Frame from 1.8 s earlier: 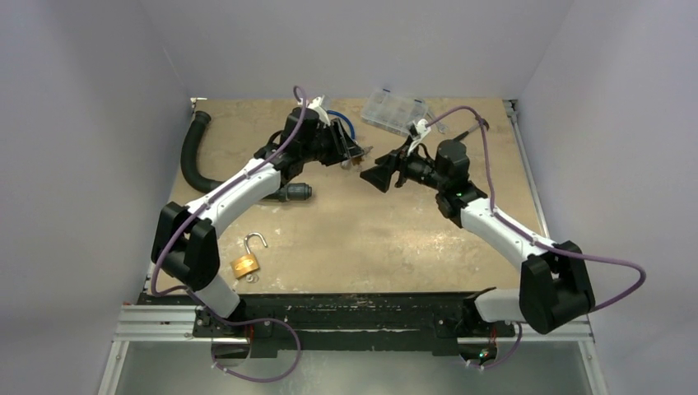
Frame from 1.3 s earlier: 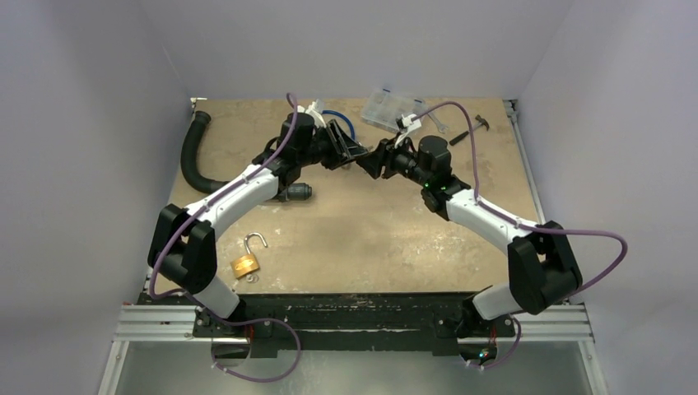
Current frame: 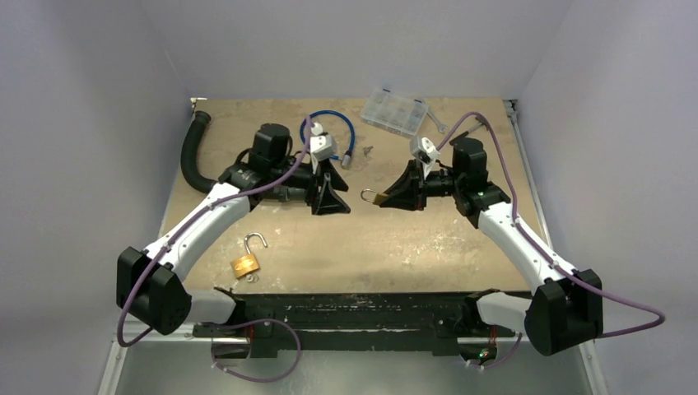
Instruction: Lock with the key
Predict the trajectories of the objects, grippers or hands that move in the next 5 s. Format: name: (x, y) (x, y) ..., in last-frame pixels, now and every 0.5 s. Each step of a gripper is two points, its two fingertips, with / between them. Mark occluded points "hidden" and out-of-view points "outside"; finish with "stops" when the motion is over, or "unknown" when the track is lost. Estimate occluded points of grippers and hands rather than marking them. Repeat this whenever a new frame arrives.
robot's left gripper: (347, 186)/(350, 207) (357, 200)/(358, 215) (362, 211)/(362, 214) (360, 197)/(360, 199) (361, 191)/(361, 193) (362, 190)/(362, 192) (363, 191)/(363, 192) (363, 191)/(363, 193) (362, 189)/(363, 194) (335, 151)/(347, 170) (353, 180)/(363, 195)
robot's right gripper: (379, 201)/(379, 198) (376, 209)/(376, 206) (374, 213)/(373, 211) (378, 205)/(377, 189) (379, 197)/(375, 189) (381, 199)/(380, 179) (371, 210)/(373, 191) (371, 206)/(372, 192) (370, 203)/(371, 199) (370, 206)/(370, 202) (369, 210)/(369, 206)

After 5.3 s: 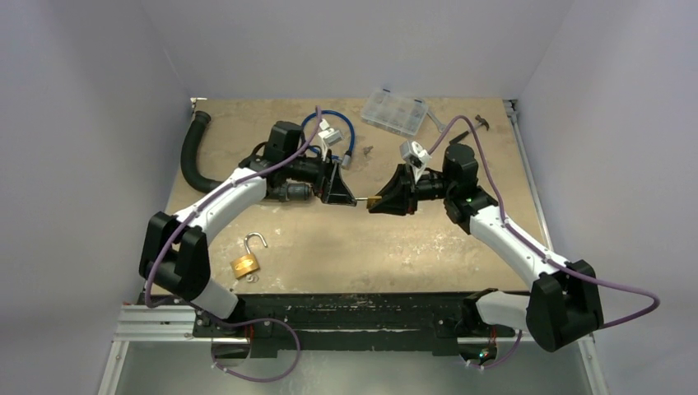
robot's left gripper: (349, 190)/(356, 201) (339, 181)/(341, 195) (354, 197)/(355, 207) (355, 194)/(356, 206) (361, 201)/(361, 204) (363, 202)/(363, 204) (364, 204)/(364, 206) (365, 204)/(366, 206) (366, 207)/(366, 208) (360, 195)/(360, 196) (354, 189)/(354, 191)
robot's right gripper: (369, 207)/(369, 203) (369, 203)/(369, 200) (370, 203)/(369, 201) (370, 205)/(369, 202) (370, 205)/(369, 203) (370, 205)/(369, 202) (369, 208)/(368, 205) (367, 207)/(366, 205) (367, 210)/(365, 207) (366, 200)/(366, 197) (387, 195)/(386, 180)

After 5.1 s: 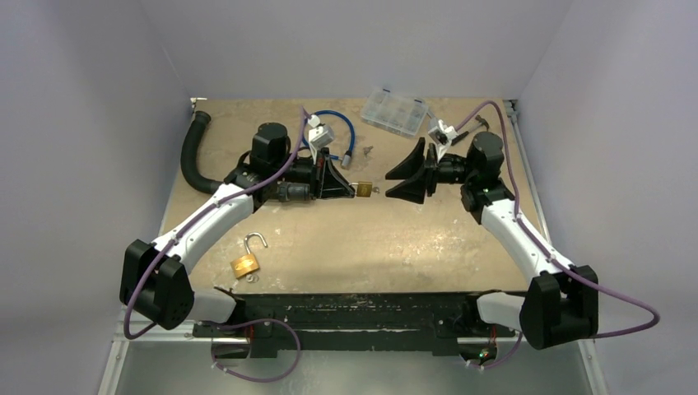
small brass padlock: (361, 190) (365, 200) (364, 200) (354, 186) (349, 181) (350, 184) (350, 185) (350, 186) (351, 190) (352, 193) hidden
robot's left gripper: (354, 190)/(354, 192) (358, 201)/(358, 203) (358, 200)/(358, 202) (349, 190)/(349, 192) (344, 178)/(345, 179) (343, 186)/(344, 187) (344, 185)/(344, 187) (344, 185)/(345, 187) (345, 190)/(346, 191) (348, 197)/(349, 198) (349, 199)/(350, 200)
robot's right gripper: (386, 192)/(385, 176) (379, 202)/(378, 194) (379, 201)/(379, 201) (389, 196)/(389, 196) (398, 188)/(398, 187) (383, 186)/(383, 186) (376, 188)/(376, 188) (374, 189)/(378, 189) (374, 174)/(392, 159) (357, 206)/(367, 178) (352, 210)/(362, 182)

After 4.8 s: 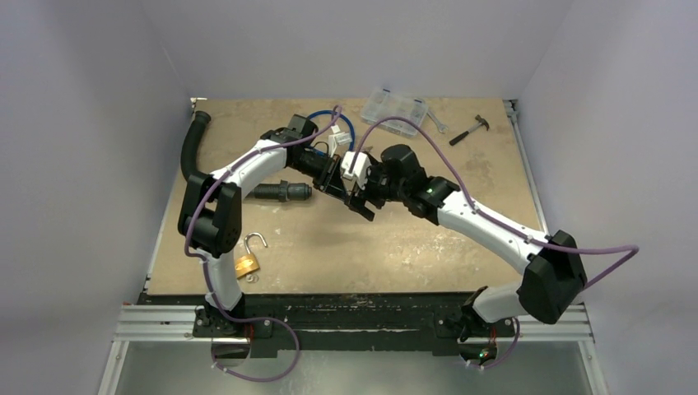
robot's left gripper: (349, 199)/(350, 200) (350, 200)/(350, 200) (350, 200)/(351, 200) (341, 190)/(347, 194) (261, 132)/(290, 137) (237, 134)/(271, 137) (242, 153)/(274, 160) (240, 186)/(264, 207) (231, 240)/(242, 268) (236, 255)/(242, 283) (241, 255)/(246, 278)
robot's right gripper: (351, 206)/(361, 178) (354, 207)/(365, 180) (353, 205)/(360, 186) (352, 205)/(357, 193) (343, 204)/(352, 197) (342, 193)/(353, 190) (341, 192)/(357, 189) (338, 181)/(364, 173) (353, 181)/(377, 170) (357, 176)/(381, 165) (359, 174)/(383, 164)

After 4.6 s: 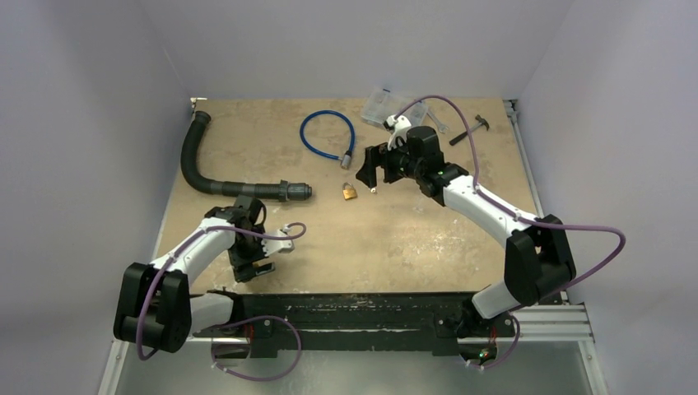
large brass padlock: hidden hidden hidden hidden (286, 259) hidden (345, 242) hidden hidden hidden hidden
silver key with ring: hidden hidden hidden hidden (292, 273) (331, 268) (343, 258) (347, 256) (359, 244) (372, 230) (377, 225)
robot's left gripper: (239, 253)/(245, 280) (241, 254)/(246, 279) (239, 255)/(243, 280) (255, 255)/(258, 274) (284, 253)/(285, 271) (325, 245)/(327, 263) (336, 234)/(339, 253) (338, 238)/(340, 250) (355, 221)/(361, 236) (366, 207)/(374, 222) (368, 203)/(377, 218)
robot's right gripper: (358, 175)/(382, 164) (360, 173)/(384, 164) (361, 173)/(384, 164) (366, 173)/(388, 165) (378, 168)/(400, 162) (398, 161)/(421, 157) (413, 156)/(435, 152) (410, 161)/(431, 157) (402, 179)/(418, 182) (380, 198)/(392, 199) (373, 206)/(380, 207)

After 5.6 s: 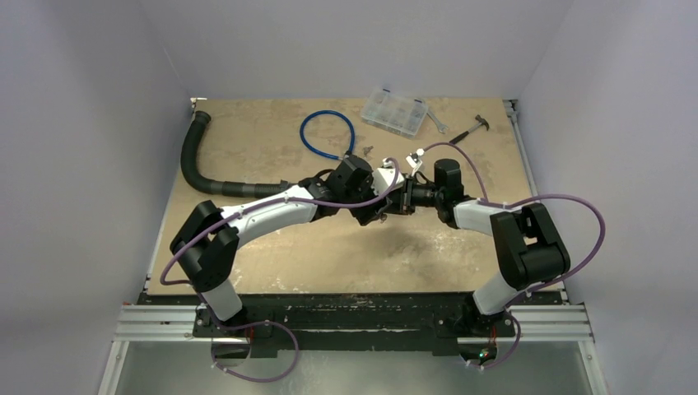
robot's left gripper: (369, 200)/(378, 215) (348, 172)/(360, 201) (345, 163)/(361, 191) (346, 185)/(359, 206) (332, 184)/(341, 203) (355, 200)/(355, 225) (360, 218)/(358, 232) (359, 226)/(358, 230) (348, 216)/(348, 220) (354, 220)/(354, 223) (356, 221)/(356, 224)
robot's right gripper: (373, 208)/(374, 209) (380, 211)/(382, 210) (376, 228)/(377, 224) (376, 233)/(376, 228) (375, 225)/(375, 220) (376, 223)/(376, 218) (378, 231)/(378, 226) (377, 233)/(377, 228) (386, 209)/(388, 184) (376, 231)/(374, 200) (371, 230)/(369, 213)

